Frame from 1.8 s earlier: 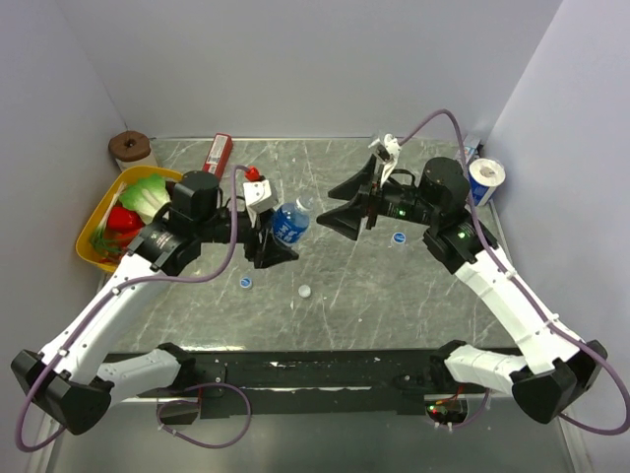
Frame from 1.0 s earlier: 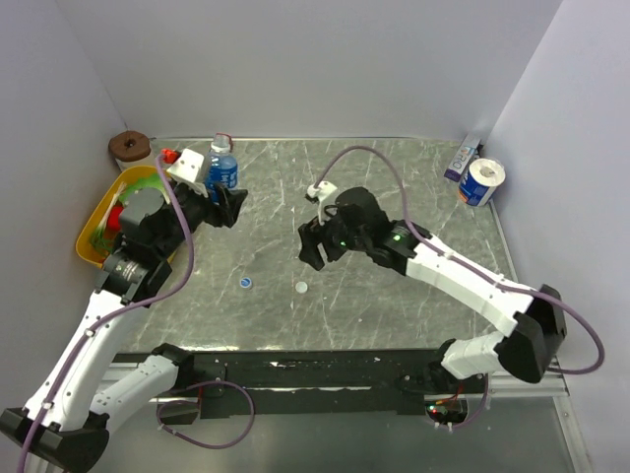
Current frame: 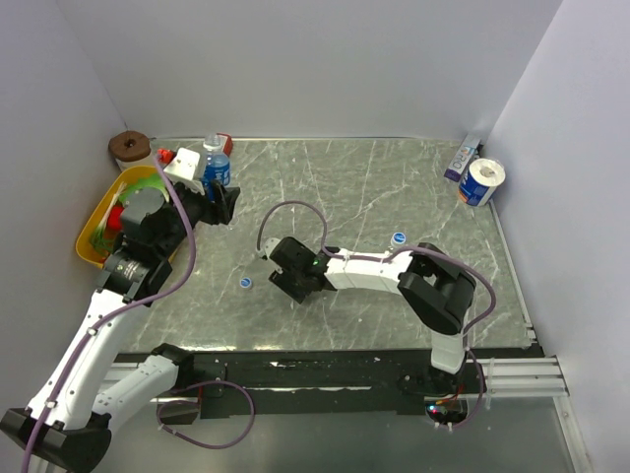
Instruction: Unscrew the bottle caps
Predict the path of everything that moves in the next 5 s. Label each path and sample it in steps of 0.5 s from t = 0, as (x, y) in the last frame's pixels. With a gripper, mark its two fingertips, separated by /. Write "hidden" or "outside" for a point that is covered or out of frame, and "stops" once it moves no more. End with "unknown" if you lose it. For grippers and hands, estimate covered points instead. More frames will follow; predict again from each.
bottle with blue label: (217, 176) (217, 176) (217, 176) (217, 177) (217, 177) (217, 177) (233, 190) (281, 223) stops
robot's left gripper: (213, 179)/(238, 188) (212, 179)/(238, 188) (213, 180)/(238, 188) (213, 181)/(238, 189) (212, 180)/(238, 189) (213, 181)/(238, 189) (239, 189)/(259, 206) (287, 218)/(299, 242) stops
robot's right gripper: (296, 294)/(306, 279) (294, 289)/(299, 283) (277, 289)/(282, 283) (266, 281)/(271, 275) (271, 285)/(278, 277) (271, 293)/(286, 276) (306, 236)/(326, 218) (321, 176)/(333, 164) (294, 192)/(303, 184) (283, 202)/(296, 193) (286, 200)/(293, 195)

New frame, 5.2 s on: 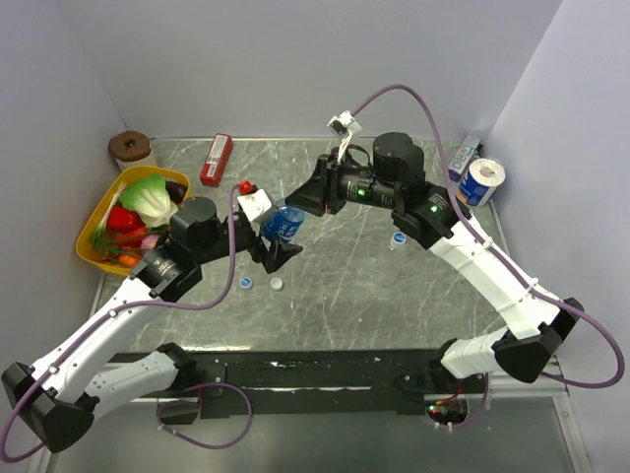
bottle with blue label: (281, 228) (313, 202) (312, 207) (285, 231) (276, 236) stops
robot's left gripper: (283, 215)/(302, 247) (263, 200)/(287, 228) (174, 178)/(210, 179) (164, 179)/(201, 176) (163, 179)/(200, 176) (164, 179)/(200, 177) (164, 179)/(201, 177) (164, 180)/(201, 177) (165, 180)/(202, 178) (168, 183)/(205, 182) (178, 181)/(214, 184)
robot's right gripper: (286, 199)/(294, 194) (316, 171)/(328, 165) (306, 185)/(318, 179) (273, 214)/(283, 207) (262, 218)/(272, 211) (262, 223)/(272, 216) (261, 220)/(271, 214) (260, 228)/(277, 217) (257, 230)/(283, 212) (288, 194)/(319, 177) (388, 215)/(420, 210)

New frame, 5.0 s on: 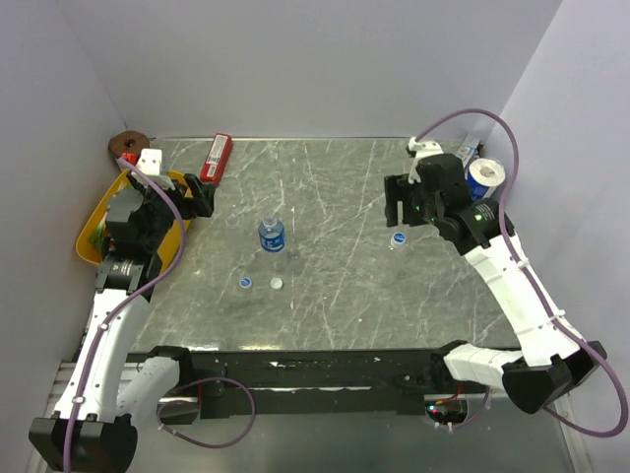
clear unlabelled bottle: (395, 254) (395, 254) (395, 254) (381, 245) (358, 228) (330, 226) (304, 231) (293, 230) (291, 226) (290, 222) (287, 222)
blue and white bottle cap: (399, 238) hidden hidden hidden hidden hidden (328, 209) (326, 206) (323, 199) (320, 193) (317, 191)
robot's left gripper: (178, 181)/(213, 184) (179, 181)/(215, 184) (179, 181)/(215, 184) (180, 181)/(216, 185) (232, 180)/(259, 203) (296, 199)/(299, 237) (318, 224)/(318, 258) (320, 238)/(319, 262) (319, 239)/(319, 259) (309, 223)/(317, 242) (306, 220)/(315, 238)
robot's right gripper: (385, 212)/(418, 206) (386, 238)/(411, 234) (390, 240)/(405, 238) (391, 240)/(404, 238) (383, 204)/(395, 201) (359, 209)/(366, 202) (333, 213)/(338, 205) (318, 213)/(323, 205) (318, 214)/(324, 205) (314, 203)/(329, 193) (310, 189)/(324, 183)

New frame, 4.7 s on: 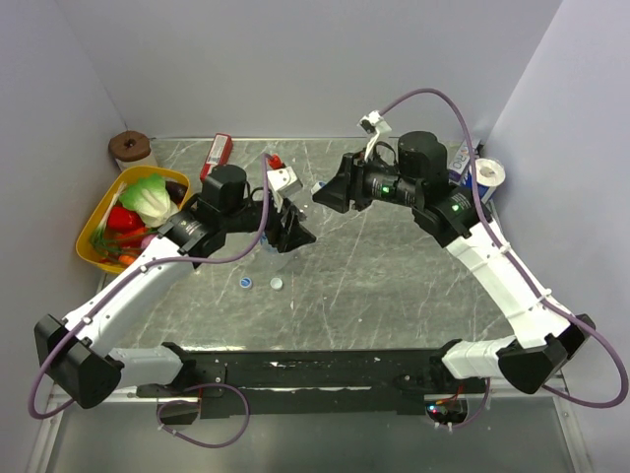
clear unlabelled bottle: (289, 221) (286, 222) (281, 226) (275, 245) (273, 250) (277, 228) (281, 225) (282, 225) (282, 225) (277, 234) (274, 251)
blue and white bottle cap: (319, 190) (315, 192) (311, 196) (308, 216) (305, 221) (306, 198) (311, 194) (312, 193) hidden hidden (308, 223)
robot's left gripper: (306, 220)/(316, 238) (305, 219)/(315, 237) (302, 223)/(310, 243) (301, 246)/(301, 268) (301, 260)/(293, 280) (298, 226)/(302, 248) (297, 220)/(308, 240) (297, 219)/(309, 239) (298, 220)/(309, 240) (297, 222)/(308, 242) (301, 253)/(298, 276)
robot's right gripper: (313, 197)/(326, 191) (313, 185)/(322, 182) (309, 190)/(315, 185) (306, 216)/(307, 206) (309, 234)/(307, 211) (327, 218)/(333, 191) (307, 191)/(326, 177) (308, 192)/(328, 181) (302, 191)/(316, 184) (301, 192)/(309, 186) (302, 226)/(303, 214)

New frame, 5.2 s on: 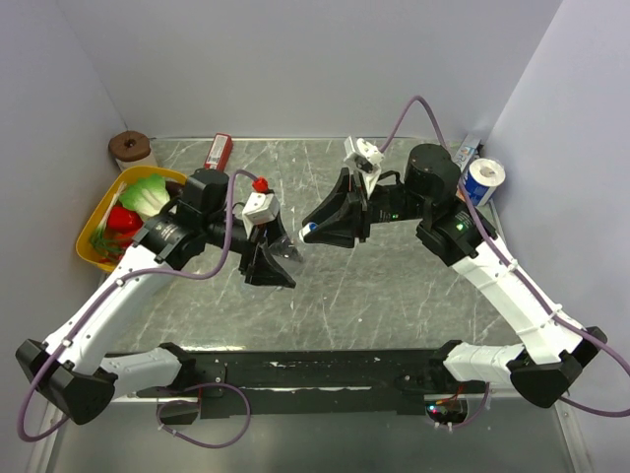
clear unlabelled bottle: (274, 258) (275, 255) (279, 247) (281, 233) (282, 232) (282, 232) (282, 234) (278, 248) (279, 256) (281, 251) (282, 242)
blue and white bottle cap: (308, 232) (310, 229) (311, 222) (314, 204) (314, 202) hidden hidden hidden hidden hidden (316, 216)
robot's left gripper: (302, 262)/(296, 284) (305, 257)/(298, 280) (305, 249)/(301, 272) (301, 228)/(307, 251) (302, 228)/(309, 250) (303, 228)/(310, 249) (303, 229)/(310, 251) (304, 254)/(301, 276) (307, 258)/(302, 280) (309, 253)/(305, 275) (310, 247)/(306, 270)
robot's right gripper: (305, 234)/(304, 221) (310, 237)/(308, 215) (312, 246)/(314, 214) (322, 231)/(334, 199) (320, 197)/(338, 183) (298, 195)/(316, 185) (300, 195)/(308, 190) (297, 224)/(299, 213) (306, 232)/(306, 221) (308, 228)/(308, 216) (311, 233)/(313, 205)

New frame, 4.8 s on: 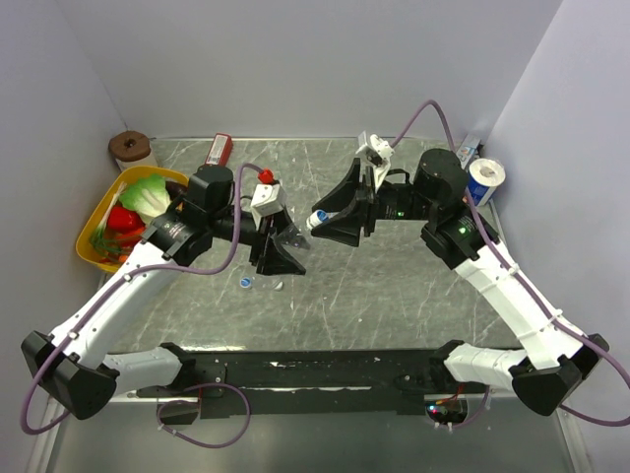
clear unlabelled bottle: (282, 244) (281, 238) (281, 232) (282, 230) (282, 227) (282, 231) (282, 243) (282, 253) (256, 221) (239, 198) (236, 194)
blue and white bottle cap: (317, 219) (315, 210) (314, 205) hidden hidden hidden (317, 216) (326, 211) hidden hidden hidden
robot's left gripper: (309, 249)/(306, 271) (308, 244)/(306, 267) (300, 226)/(308, 247) (298, 222)/(309, 241) (298, 222)/(309, 242) (298, 222)/(309, 242) (303, 236)/(309, 259) (310, 260)/(306, 283) (272, 207)/(282, 230) (247, 186)/(266, 202) (244, 184)/(264, 200)
robot's right gripper: (311, 229)/(312, 208) (312, 238)/(316, 205) (325, 207)/(343, 190) (302, 194)/(328, 185) (304, 187)/(321, 182) (304, 189)/(314, 185) (303, 205)/(308, 197) (320, 211)/(323, 201) (329, 215)/(336, 207) (306, 261)/(314, 255) (300, 282)/(308, 276)

